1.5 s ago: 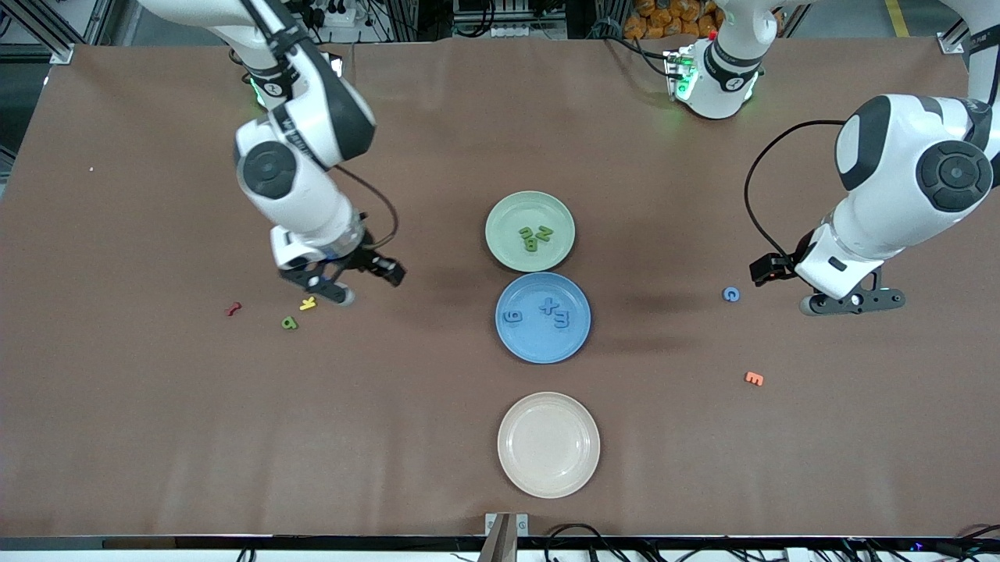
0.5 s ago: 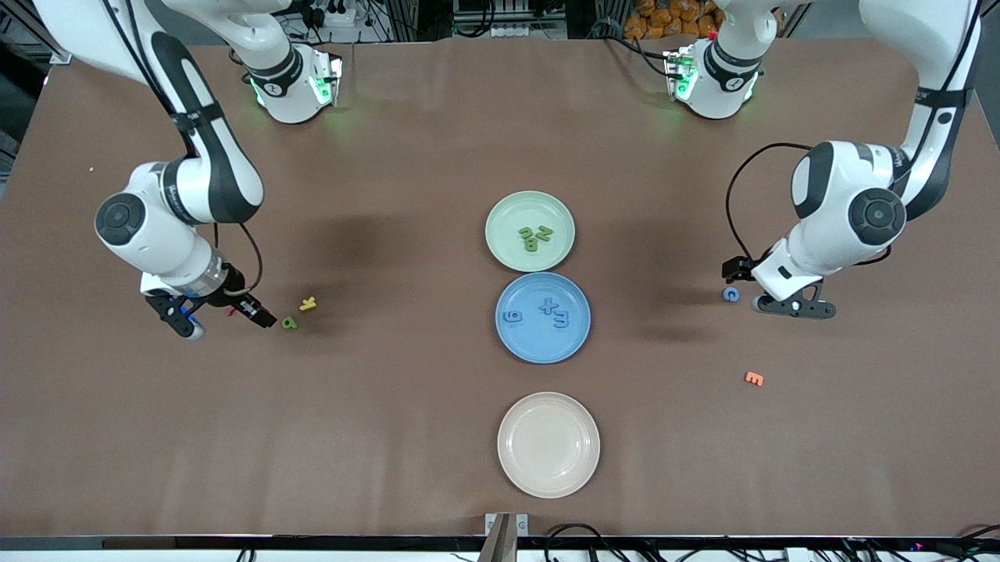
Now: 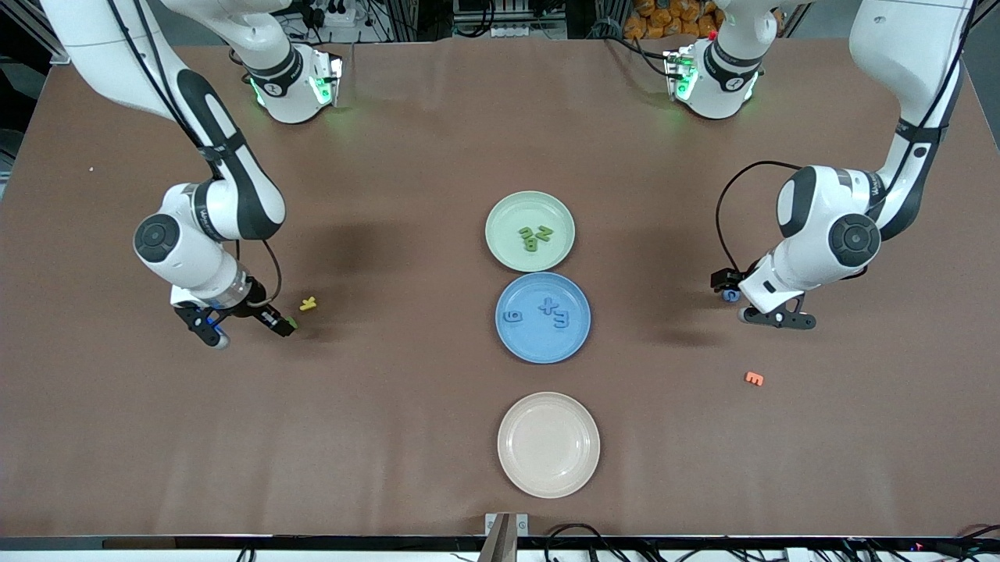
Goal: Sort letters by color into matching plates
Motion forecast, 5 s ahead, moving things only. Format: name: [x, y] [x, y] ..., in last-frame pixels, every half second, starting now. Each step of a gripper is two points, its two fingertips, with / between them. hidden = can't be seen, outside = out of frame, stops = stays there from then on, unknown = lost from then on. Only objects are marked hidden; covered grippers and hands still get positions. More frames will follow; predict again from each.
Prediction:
robot's left gripper: [717, 290]/[759, 295] [719, 297]/[761, 300] [714, 299]/[755, 300] [709, 298]/[749, 298] [708, 297]/[748, 298] [711, 295]/[750, 295] [715, 296]/[745, 296] [719, 298]/[734, 297] [722, 304]/[737, 303] [702, 307]/[717, 304] [649, 300]/[665, 296]
robot's right gripper: [268, 313]/[288, 331] [274, 315]/[293, 332] [280, 313]/[298, 330] [279, 315]/[296, 330] [281, 318]/[295, 330] [283, 321]/[293, 330] [283, 326]/[294, 335] [281, 326]/[292, 335] [293, 318]/[305, 327] [326, 309]/[338, 318] [356, 299]/[369, 309]

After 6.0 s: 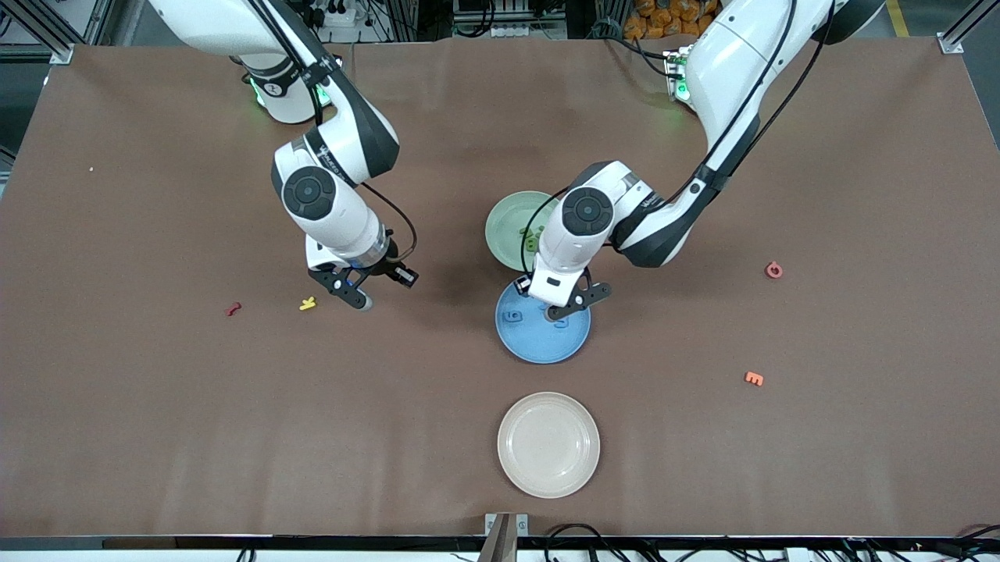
robot's left gripper: [532, 293]/[545, 287] [529, 301]/[549, 292] [535, 309]/[574, 291] [579, 312]/[621, 296] [641, 324]/[685, 305] [686, 309]/[732, 294] [725, 263]/[774, 254] [732, 248]/[783, 237] [756, 240]/[810, 230] [806, 225]/[867, 219] [823, 202]/[889, 200]
robot's right gripper: [395, 274]/[408, 283] [418, 263]/[431, 272] [447, 250]/[460, 258] [476, 237]/[488, 246] [511, 228]/[523, 237] [525, 231]/[536, 240] [530, 232]/[542, 240] [523, 227]/[552, 248] [517, 215]/[549, 237] [479, 183]/[519, 198] [403, 159]/[451, 169]

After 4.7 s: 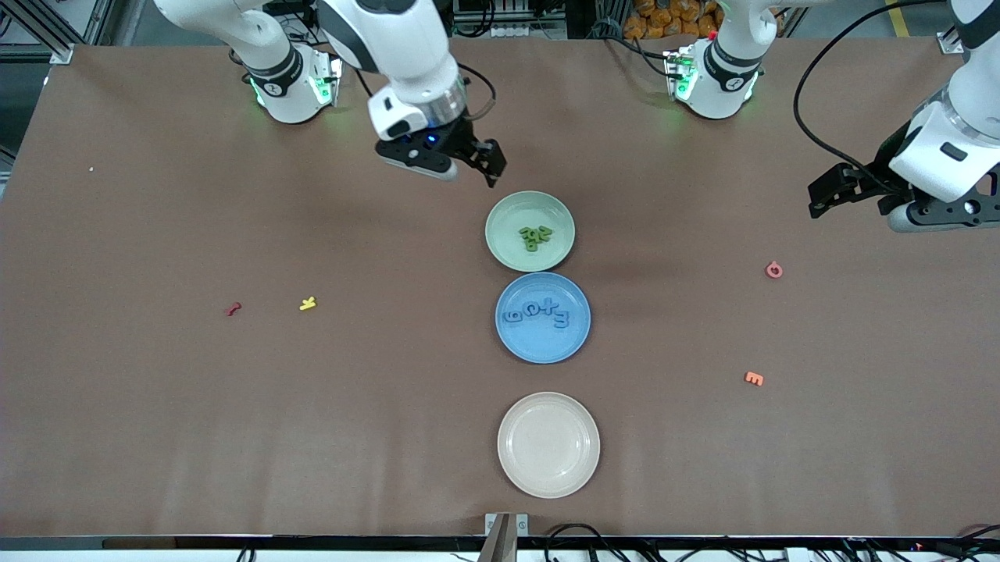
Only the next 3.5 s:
robot's left gripper: [814, 214]/[877, 210] [826, 199]/[893, 197] [831, 199]/[898, 198] [842, 206]/[907, 204] stops
robot's right gripper: [447, 170]/[491, 183] [364, 155]/[415, 161] [238, 170]/[294, 170] [136, 194]/[197, 191] [94, 199]/[157, 195] [89, 196]/[153, 192] [106, 192]/[169, 187] [112, 192]/[174, 186]

